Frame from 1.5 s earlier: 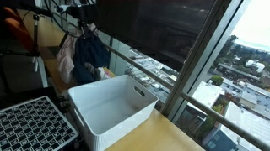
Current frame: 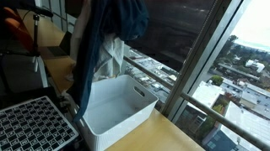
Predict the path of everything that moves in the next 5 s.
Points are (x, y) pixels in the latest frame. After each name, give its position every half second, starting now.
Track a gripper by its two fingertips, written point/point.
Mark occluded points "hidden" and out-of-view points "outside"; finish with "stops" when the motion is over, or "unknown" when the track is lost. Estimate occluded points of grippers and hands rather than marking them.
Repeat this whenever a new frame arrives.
navy blue garment: (105, 38) (112, 65) (119, 92) (120, 108) (118, 114) stops
pale pink garment: (84, 34) (97, 54) (110, 74) (113, 90) (113, 100) (114, 103) stops
light grey towel: (108, 59) (103, 66) (98, 73) (96, 76) (96, 76) (96, 76) (96, 76) (95, 76) (95, 76) (96, 74) (96, 72)
gripper: outside (139, 48)/(138, 47) (127, 74)/(127, 72) (124, 94)/(123, 92) (116, 88)/(115, 82) (101, 58)/(99, 54) (96, 59)/(92, 56) (100, 74)/(96, 70) (96, 77)/(93, 72) (95, 75)/(94, 73) (98, 68)/(98, 68)

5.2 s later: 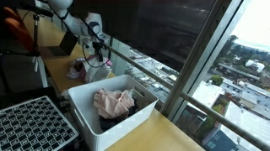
light grey towel: (97, 70) (97, 60) (96, 50) (106, 69) (116, 95) (114, 104) stops
bright pink cloth: (95, 65) (100, 52) (105, 38) (122, 52) (129, 79) (125, 91) (122, 93) stops
brown plush toy: (84, 67) (91, 71) (97, 75) hidden (98, 73) stops
gripper: (100, 62)/(100, 62) (102, 46)/(102, 46) (104, 35)/(104, 35) (119, 50)/(119, 50) (128, 76)/(128, 76) (128, 89)/(128, 87) (128, 63)/(127, 58) (105, 46)/(102, 41) (96, 62)/(93, 56) (88, 69)/(85, 63) (84, 72)/(81, 67)

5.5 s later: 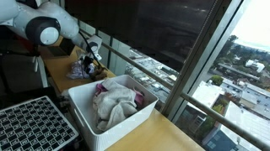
lavender checked garment: (81, 69) (86, 66) (96, 56) (103, 56) (106, 59) (103, 65) (101, 71) (100, 79) (106, 95) (108, 109) (102, 113)
gripper: (84, 74)/(83, 72) (87, 65)/(87, 65) (96, 52)/(96, 52) (103, 51)/(103, 51) (106, 53)/(106, 53) (106, 56)/(106, 56) (103, 55)/(103, 55) (100, 67)/(100, 67) (109, 84)/(110, 82) (114, 71)/(115, 65) (85, 62)/(86, 56)

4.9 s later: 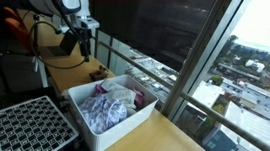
small off-white cloth: (65, 97) (65, 97) (65, 97) (65, 97) (65, 98) (73, 92) (86, 81) (100, 70) (101, 77) (102, 86) (103, 94)
gripper: (88, 61)/(90, 55) (74, 69)/(77, 63) (70, 84)/(73, 78) (68, 92)/(73, 86) (65, 97)/(69, 92) (68, 95)/(70, 93) (76, 80)/(77, 79) (94, 67)/(94, 66) (103, 73)/(104, 71) (100, 72)/(105, 65) (100, 58)/(101, 52)

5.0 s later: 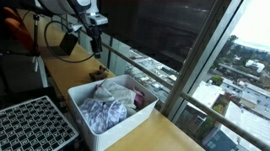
brown plush toy: (99, 74) (99, 74) (99, 74) (99, 75) (100, 75) (100, 75) (101, 74) (107, 67) (118, 60) (118, 67) (114, 79)
gripper: (100, 58)/(101, 52) (111, 63)/(109, 57) (104, 67)/(102, 62) (103, 73)/(100, 68) (103, 78)/(100, 73) (103, 78)/(102, 75) (104, 76)/(103, 75) (108, 68)/(108, 68) (121, 60)/(121, 59) (127, 62)/(126, 61) (121, 74)/(122, 74)

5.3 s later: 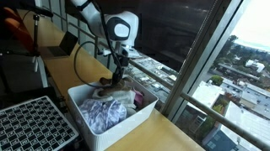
brown plush toy: (111, 86) (105, 102) (102, 99) (104, 101) stops
gripper: (117, 87)/(117, 86) (100, 108)/(104, 103) (81, 101)/(94, 91) (82, 83)/(94, 73) (87, 65)/(96, 57) (97, 58)/(101, 51) (98, 58)/(101, 53) (91, 57)/(95, 52) (86, 61)/(90, 56) stops

